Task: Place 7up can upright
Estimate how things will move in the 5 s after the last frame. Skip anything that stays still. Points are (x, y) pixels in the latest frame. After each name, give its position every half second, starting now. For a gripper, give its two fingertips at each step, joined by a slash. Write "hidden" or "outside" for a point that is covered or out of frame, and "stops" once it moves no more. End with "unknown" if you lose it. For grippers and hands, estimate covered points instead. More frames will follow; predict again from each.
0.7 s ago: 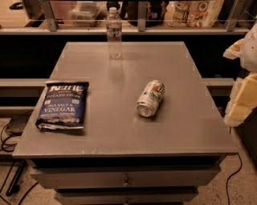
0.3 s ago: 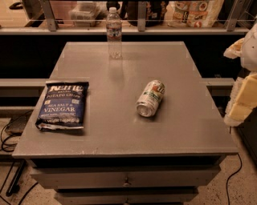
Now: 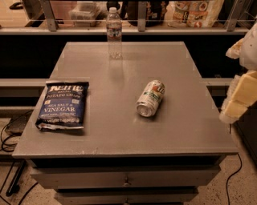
robot gripper: (225, 120)/(223, 109) (198, 107)/(205, 100) (186, 100)/(200, 95) (178, 93)/(199, 87) (160, 79)/(193, 67) (148, 76)/(207, 67) (143, 76)/(202, 71) (139, 78)/(198, 76) (133, 81)/(190, 82) (128, 84)/(180, 88) (133, 88)/(168, 91)

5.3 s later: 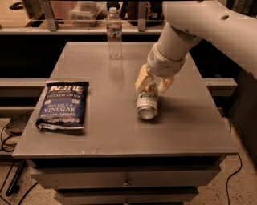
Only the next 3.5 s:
7up can: (147, 100) (146, 99) (144, 94) (135, 87) (127, 56) (135, 53) (130, 60) (127, 66)
clear plastic water bottle: (114, 34) (114, 34) (114, 34) (114, 34) (113, 33) (104, 36) hidden hidden
robot gripper: (139, 90)/(161, 91) (138, 89)/(158, 88) (135, 84)/(153, 82) (141, 68)/(147, 66) (144, 52)/(146, 50) (142, 51)/(145, 49) (139, 50)/(142, 50) (135, 50)/(139, 51)

